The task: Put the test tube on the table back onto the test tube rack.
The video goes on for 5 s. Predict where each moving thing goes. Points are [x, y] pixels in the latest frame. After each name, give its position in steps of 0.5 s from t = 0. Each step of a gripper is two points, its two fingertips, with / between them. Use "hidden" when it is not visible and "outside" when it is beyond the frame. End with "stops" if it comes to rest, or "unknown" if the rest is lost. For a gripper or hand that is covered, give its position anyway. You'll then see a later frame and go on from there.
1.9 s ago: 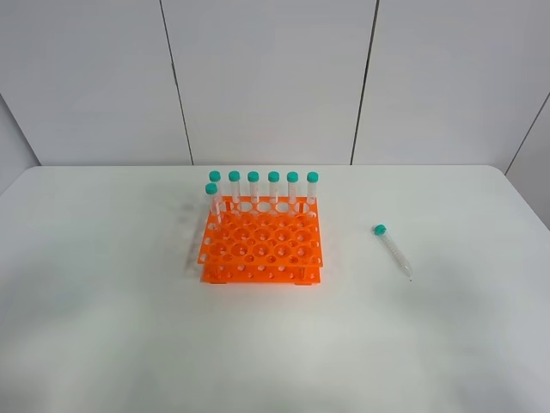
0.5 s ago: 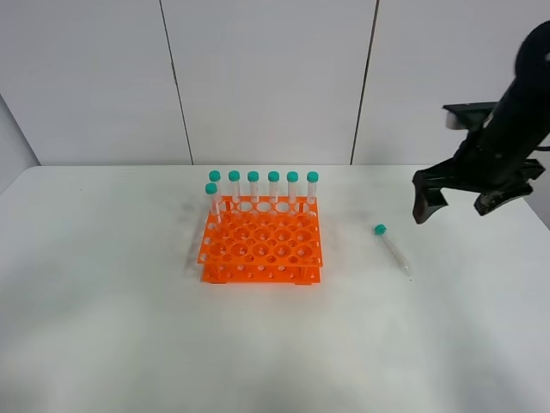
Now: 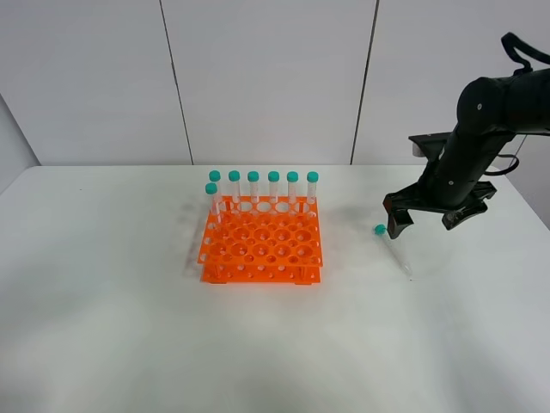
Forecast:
clear test tube with green cap: [394, 250] [394, 250] [394, 250] [395, 249] [397, 206] [347, 189] [289, 193] [287, 189] [285, 184] stops
left gripper: outside outside outside outside outside outside outside outside [162, 114]/[119, 144] [230, 106]/[196, 148] [267, 128]/[232, 163]
right gripper: [393, 238]/[449, 230] [380, 263]/[430, 254] [381, 266]/[427, 257] [393, 265]/[415, 260] [400, 217]/[408, 222] [355, 201]/[361, 210] [303, 208]/[310, 218] [300, 204]/[307, 214] [297, 199]/[305, 210] [295, 195]/[303, 206] [295, 195]/[303, 206]

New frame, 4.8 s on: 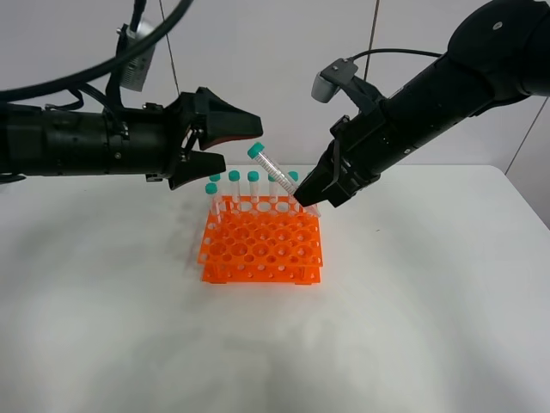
clear test tube with green cap: [284, 181] [285, 179] [285, 178] [286, 176] [286, 175] [283, 178] [279, 183] [281, 184] [282, 184] [282, 188] [272, 176]
left gripper: [262, 128]/[225, 164] [272, 128]/[240, 161] [282, 128]/[255, 157] [276, 133]/[263, 149] [275, 133]/[265, 147] [272, 137]/[262, 150] [270, 142]/[260, 155] [272, 143]/[262, 156] [273, 144]/[262, 157] [274, 147]/[263, 160] [265, 136]/[255, 148]
right gripper: [295, 195]/[303, 206] [295, 194]/[303, 205] [295, 192]/[303, 203] [295, 192]/[303, 203] [292, 195]/[301, 206] [323, 176]/[355, 174] [417, 154]/[471, 134] [498, 198]/[538, 182] [522, 283]/[548, 277] [532, 337]/[548, 334] outside

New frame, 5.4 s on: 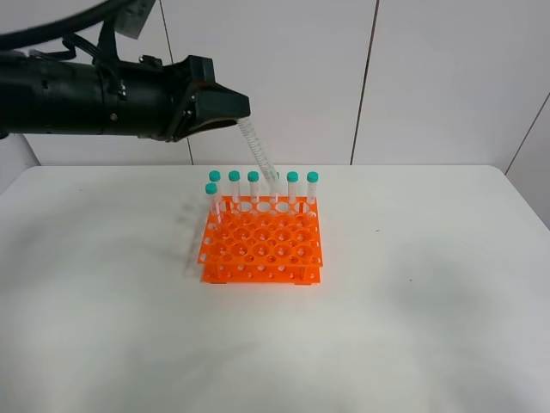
clear test tube with green cap: [255, 148] [190, 134] [212, 185] [232, 185] [237, 180] [234, 180] [235, 186] stops
left gripper: [249, 108]/[238, 120] [197, 102]/[186, 112] [220, 160]/[206, 163] [241, 160]/[226, 163] [246, 154]/[230, 159] [242, 154]/[227, 158] [242, 161]/[227, 165] [242, 162]/[227, 167] stops

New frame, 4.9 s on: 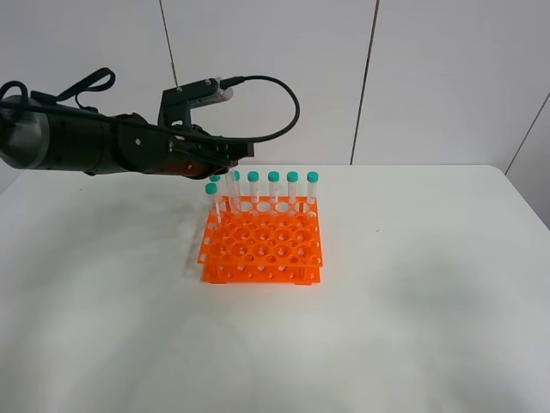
clear test tube with green cap: [231, 187] [232, 192] [232, 198] [233, 204] [232, 205] [232, 208] [231, 213] stops
left gripper: [238, 161]/[223, 165] [238, 167]/[223, 172] [239, 174]/[223, 178] [239, 180]/[223, 185] [238, 182]/[223, 186] [238, 186]/[222, 190] [237, 192]/[222, 196] [237, 150]/[231, 174] [228, 180]/[206, 181] [142, 215]/[90, 215] [73, 220]/[17, 221]

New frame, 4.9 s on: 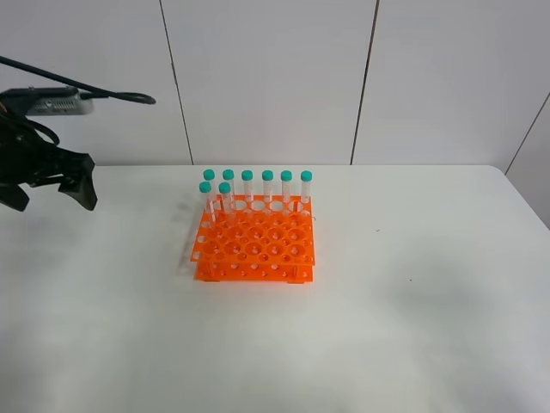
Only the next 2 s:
left gripper: [91, 210]/[22, 211] [17, 251]/[1, 251] outside outside outside

